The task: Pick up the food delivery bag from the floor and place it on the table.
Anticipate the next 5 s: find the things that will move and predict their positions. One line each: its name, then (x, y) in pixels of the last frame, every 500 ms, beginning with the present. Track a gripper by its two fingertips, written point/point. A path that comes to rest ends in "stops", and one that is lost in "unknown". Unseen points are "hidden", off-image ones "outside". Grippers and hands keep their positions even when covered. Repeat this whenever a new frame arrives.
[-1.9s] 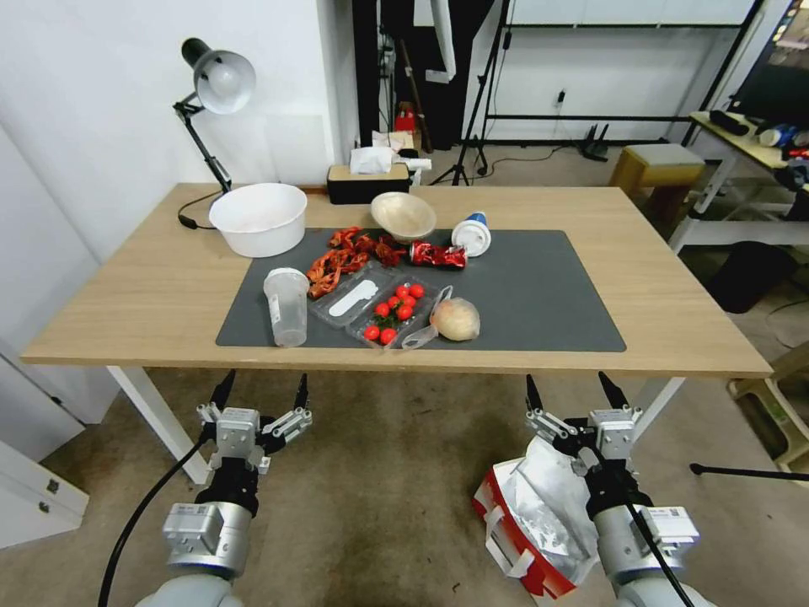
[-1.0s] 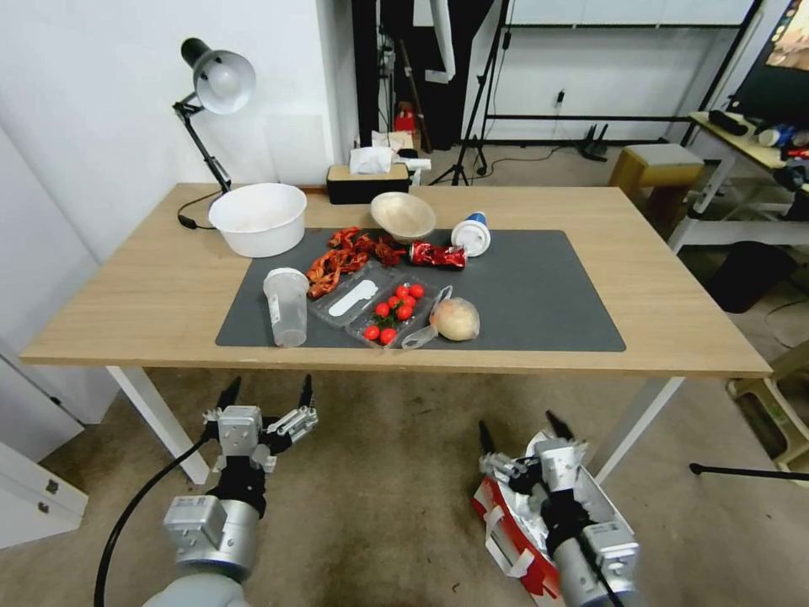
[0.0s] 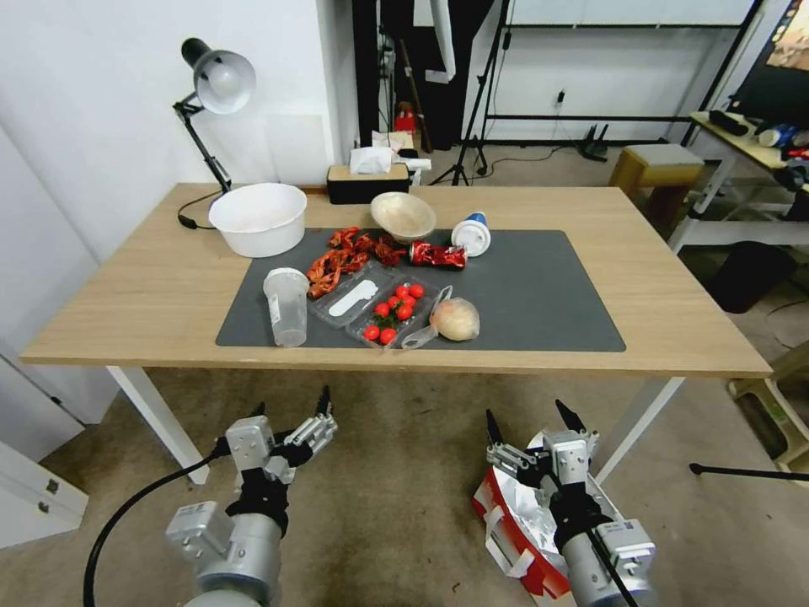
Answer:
red and white delivery bag: (549, 516) (550, 514) (552, 512) (555, 510) (559, 507) (563, 504) (565, 502) (569, 500) (573, 497) (575, 494) (579, 491)
robot's left gripper: (266, 403)/(327, 386) (264, 404)/(325, 386) (264, 404)/(325, 386) (264, 403)/(326, 388) (250, 392)/(317, 388) (247, 392)/(315, 388) (247, 393)/(315, 389) (248, 395)/(315, 390) (248, 397)/(316, 392) stops

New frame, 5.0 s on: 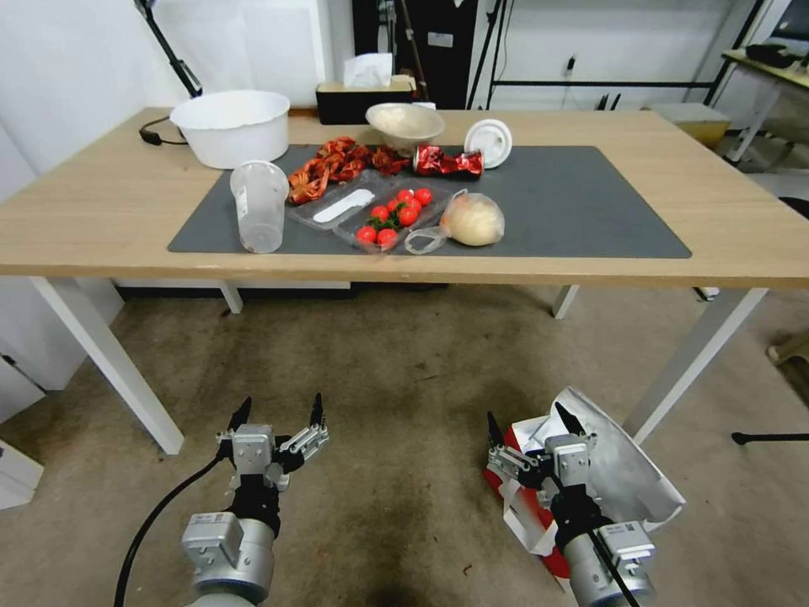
red and white delivery bag: (579, 491) (583, 487) (586, 484) (590, 479) (595, 476) (600, 472) (605, 467) (608, 465) stops
robot's right gripper: (556, 405)/(491, 414) (556, 405)/(491, 415) (556, 405)/(490, 414) (555, 405)/(490, 414) (553, 406)/(488, 415) (551, 405)/(486, 415) (550, 405)/(486, 415) (550, 406)/(486, 416) (549, 408)/(486, 418) (577, 387)/(514, 403) (660, 356)/(600, 373)

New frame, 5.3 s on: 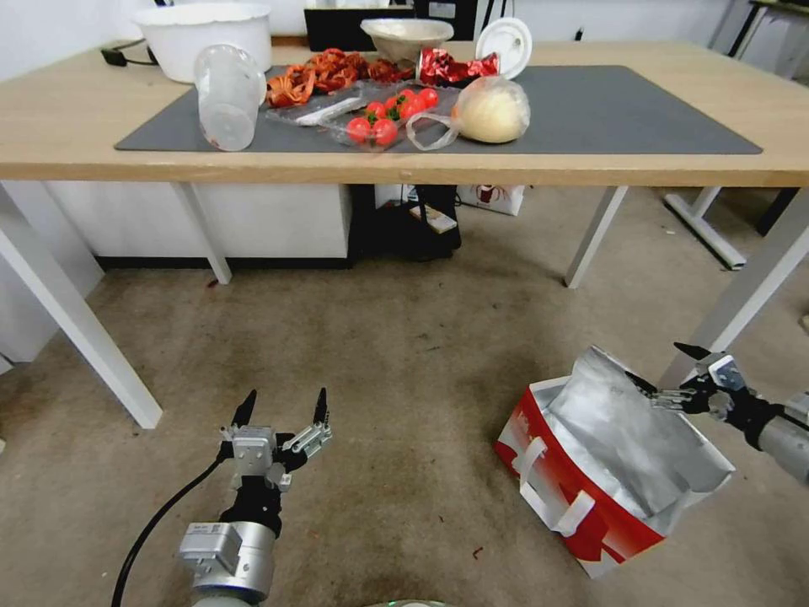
red and white delivery bag: (611, 463) (611, 463) (611, 463) (608, 463) (605, 463) (612, 462) (622, 462) (650, 499) (662, 522) (658, 523) (654, 525)
robot's left gripper: (259, 391)/(325, 389) (260, 396)/(325, 393) (258, 407)/(324, 402) (253, 406)/(320, 402) (251, 406)/(318, 400) (247, 404)/(314, 398) (247, 405)/(314, 399) (245, 402)/(312, 395) (238, 397)/(306, 389) stops
robot's right gripper: (675, 346)/(627, 374) (690, 383)/(649, 413) (674, 404)/(637, 432) (651, 424)/(622, 447) (646, 425)/(637, 433) (642, 429)/(641, 429) (635, 399)/(635, 399) (660, 445)/(660, 446) (659, 457)/(659, 458) (657, 460)/(658, 460) (650, 465)/(650, 466)

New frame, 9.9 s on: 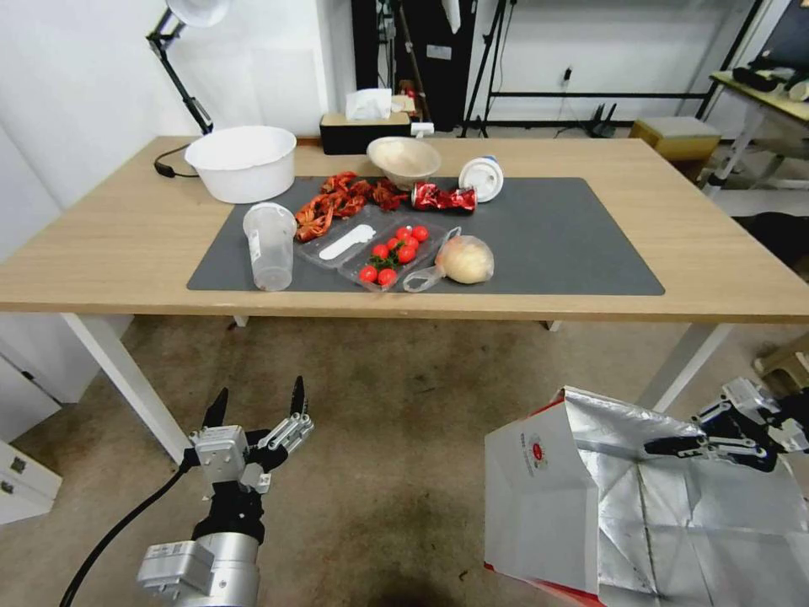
red and white delivery bag: (651, 515) (651, 515) (650, 515) (650, 515) (649, 515) (648, 514) (648, 513) (646, 507) (641, 468) (631, 387) (634, 283)
robot's left gripper: (230, 389)/(301, 378) (229, 390)/(301, 378) (228, 390)/(300, 378) (228, 390)/(300, 378) (228, 388)/(300, 377) (229, 388)/(301, 377) (224, 387)/(296, 374) (224, 388)/(296, 375) (221, 386)/(293, 373) (216, 390)/(290, 376) (214, 392)/(288, 377)
robot's right gripper: (651, 449)/(651, 450) (649, 449)/(650, 450) (649, 449)/(649, 450) (648, 449)/(649, 449) (648, 449)/(648, 449) (648, 448)/(648, 448) (646, 449)/(647, 450) (647, 444)/(647, 444) (657, 404)/(657, 405) (682, 317)/(683, 317) (694, 245)/(695, 245)

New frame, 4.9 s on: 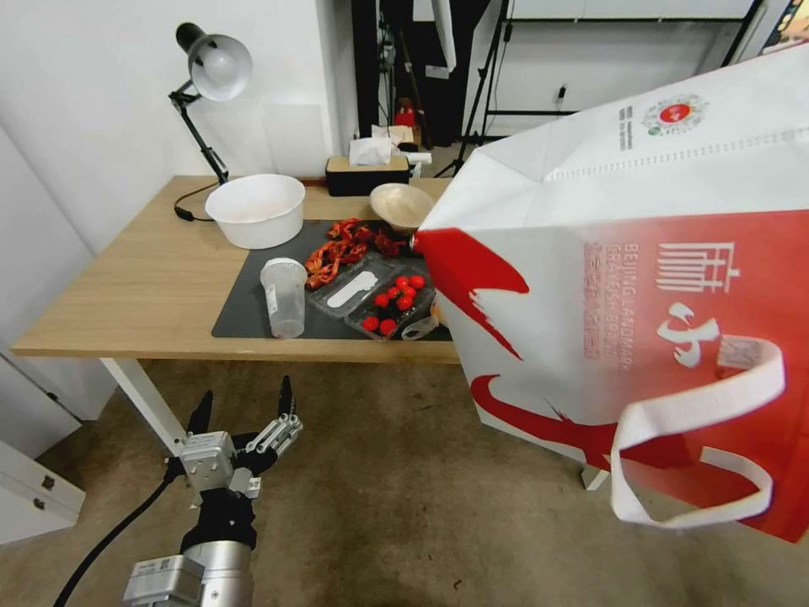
red and white delivery bag: (638, 291) (617, 258) (603, 230) (612, 206) (633, 198) (640, 204) (634, 208) (629, 216) (628, 216) (609, 228) (609, 228)
robot's right gripper: (700, 247)/(701, 247) (681, 223)/(681, 223) (670, 206)/(671, 206) (670, 187)/(670, 187) (693, 192)/(693, 192) (703, 199)/(703, 199) (689, 193)/(689, 193) (684, 208)/(684, 208) (697, 205)/(686, 197) (741, 181)/(701, 168) (750, 168)/(690, 164)

